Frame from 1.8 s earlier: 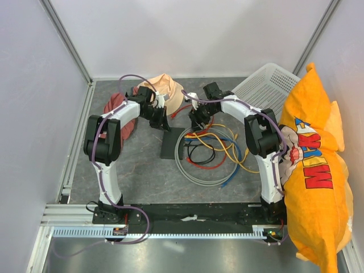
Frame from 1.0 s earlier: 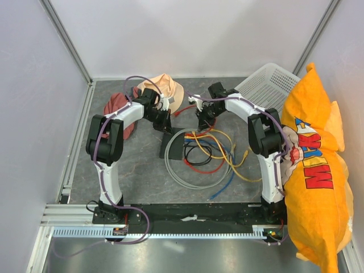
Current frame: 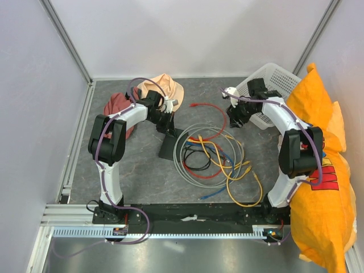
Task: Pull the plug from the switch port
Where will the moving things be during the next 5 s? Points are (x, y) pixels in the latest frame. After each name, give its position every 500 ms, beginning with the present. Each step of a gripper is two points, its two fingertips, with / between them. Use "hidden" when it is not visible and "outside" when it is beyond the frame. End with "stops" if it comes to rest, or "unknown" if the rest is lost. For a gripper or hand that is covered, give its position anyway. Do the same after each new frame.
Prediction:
coiled grey cable: (207, 156) (208, 156) (203, 160) (212, 152) (222, 154) (221, 162) stops
red cable: (210, 121) (205, 122) (205, 122) (217, 121) (227, 125) (227, 124) (210, 121) stops
yellow cable: (230, 169) (230, 169) (230, 169) (229, 170) (229, 174) (227, 178) stops
black cable: (197, 158) (197, 158) (197, 158) (202, 157) (204, 157) stops
robot's right gripper: (229, 126)/(234, 119) (200, 134)/(202, 123) (200, 129)/(201, 128) (224, 120)/(224, 120) (242, 131)/(242, 131) (246, 149)/(250, 139) (213, 101)/(219, 91) (192, 125)/(196, 121) (191, 133)/(194, 131) (188, 138)/(191, 137) (188, 138)/(190, 138)

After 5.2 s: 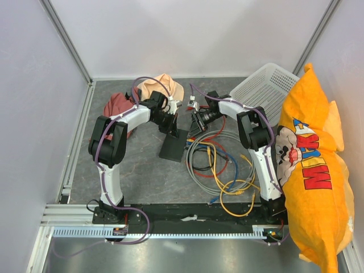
coiled grey cable: (221, 163) (221, 163) (221, 163) (221, 163) (223, 164) (228, 168) (231, 169) (229, 169) stops
red cable: (209, 122) (209, 122) (209, 122) (212, 122) (218, 123) (227, 126) (241, 129) (250, 134) (249, 137) (246, 138) (245, 138)
robot's right gripper: (188, 138)/(189, 138) (188, 138)/(189, 138) (189, 138)/(190, 138) (190, 138)/(190, 138) (196, 138)/(197, 138) (208, 140)/(208, 140) (234, 136)/(235, 135) (230, 136)/(236, 131) (212, 115)/(218, 108) (193, 130)/(197, 129) (191, 134)/(194, 134)

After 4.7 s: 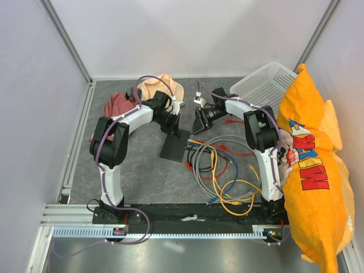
coiled grey cable: (227, 168) (226, 168) (225, 167) (225, 167) (225, 167) (225, 167) (225, 167) (225, 167) (226, 166) (229, 162) (235, 160)
red cable: (246, 138) (245, 138) (245, 138) (245, 138) (245, 138) (245, 138) (245, 138) (245, 138) (246, 138) (248, 138) (254, 143)
yellow cable: (229, 182) (228, 181) (227, 181) (226, 180) (226, 180) (226, 180) (226, 180) (226, 180) (227, 180) (231, 175) (235, 174)
robot's right gripper: (191, 133)/(194, 133) (190, 134)/(192, 135) (184, 133)/(186, 135) (187, 135)/(189, 136) (185, 137)/(188, 138) (185, 138)/(187, 139) (186, 139)/(186, 139) (187, 139)/(187, 139) (192, 140)/(192, 140) (203, 125)/(204, 125) (233, 112)/(234, 112)

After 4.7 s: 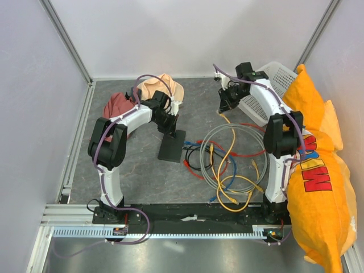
coiled grey cable: (234, 158) (236, 161) (239, 164) stops
red cable: (252, 140) (257, 146) (261, 151) stops
yellow cable: (234, 172) (235, 175) (237, 178) stops
robot's left gripper: (175, 137)/(175, 137) (176, 138)/(176, 138) (176, 137)/(176, 137) (178, 137)/(178, 137) (177, 137)/(177, 137) (175, 147)/(175, 147) stops
robot's right gripper: (219, 112)/(220, 112) (244, 115)/(245, 115) (250, 126)/(252, 124) (218, 107)/(229, 97) (188, 130)/(193, 128) (187, 134)/(191, 134) (188, 139)/(191, 140) (187, 141)/(189, 142) stops

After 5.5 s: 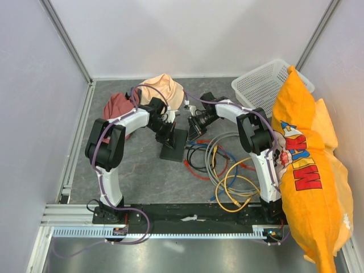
black network switch: (173, 145) (174, 145) (175, 145) (175, 145) (175, 145) (175, 145) (175, 145) (175, 145) (175, 145) (175, 144) (180, 134)
coiled grey cable: (239, 164) (239, 164) (239, 164) (242, 162) (245, 160) (246, 161) (247, 166) stops
red cable: (262, 152) (262, 152) (262, 152) (263, 153) (264, 154) (265, 155) (266, 161) stops
blue cable: (220, 165) (221, 165) (223, 166) (226, 162) (232, 156) (242, 160) (243, 166) stops
robot's left gripper: (174, 148)/(174, 148) (175, 148)/(175, 148) (175, 148)/(175, 148) (176, 145)/(176, 145) (176, 140)/(176, 140) (178, 139)/(178, 139) (181, 134)/(181, 134) (180, 134)/(180, 134) (170, 150)/(170, 150) (168, 161)/(168, 161) (170, 143)/(170, 143)
robot's right gripper: (188, 143)/(189, 143) (189, 143)/(190, 143) (192, 144)/(193, 144) (204, 131)/(204, 130) (244, 113)/(245, 113) (269, 119)/(269, 119) (267, 137)/(283, 127) (212, 120)/(223, 110) (189, 136)/(195, 135) (186, 138)/(192, 138) (186, 137)/(193, 138)

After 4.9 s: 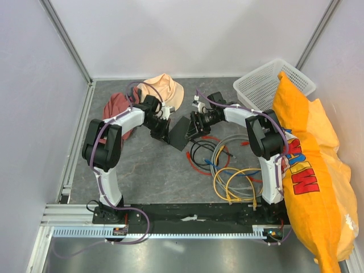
coiled grey cable: (246, 168) (246, 168) (246, 168) (246, 168) (246, 168) (246, 168) (246, 168) (246, 170) (247, 172) (256, 173) (258, 170)
red cable: (266, 162) (266, 162) (266, 162) (266, 162) (266, 162) (266, 162) (266, 162) (266, 162) (267, 162) (274, 163) (278, 163)
red cable: (209, 156) (209, 156) (210, 156) (210, 156) (210, 156) (210, 156) (210, 156) (210, 156) (214, 155) (237, 152) (239, 151)
yellow cable: (239, 180) (239, 180) (239, 180) (239, 180) (239, 180) (239, 180) (239, 180) (240, 181) (242, 181) (246, 181) (247, 180)
blue cable: (242, 167) (242, 167) (242, 167) (242, 167) (242, 167) (242, 167) (242, 167) (243, 167) (246, 166) (254, 168) (255, 168)
black cable: (206, 154) (207, 154) (207, 154) (207, 154) (207, 154) (207, 154) (207, 155) (211, 156) (222, 157) (241, 153) (247, 151)
robot's left gripper: (170, 143)/(170, 143) (177, 133)/(177, 133) stops
robot's right gripper: (186, 137)/(193, 138) (190, 137)/(196, 138) (192, 139)/(196, 140) (190, 140)/(194, 141) (190, 140)/(193, 141) (191, 141)/(193, 141) (192, 141)/(193, 141) (198, 145)/(198, 145) (225, 144)/(225, 144) (253, 139)/(254, 139) (266, 135)/(267, 135)

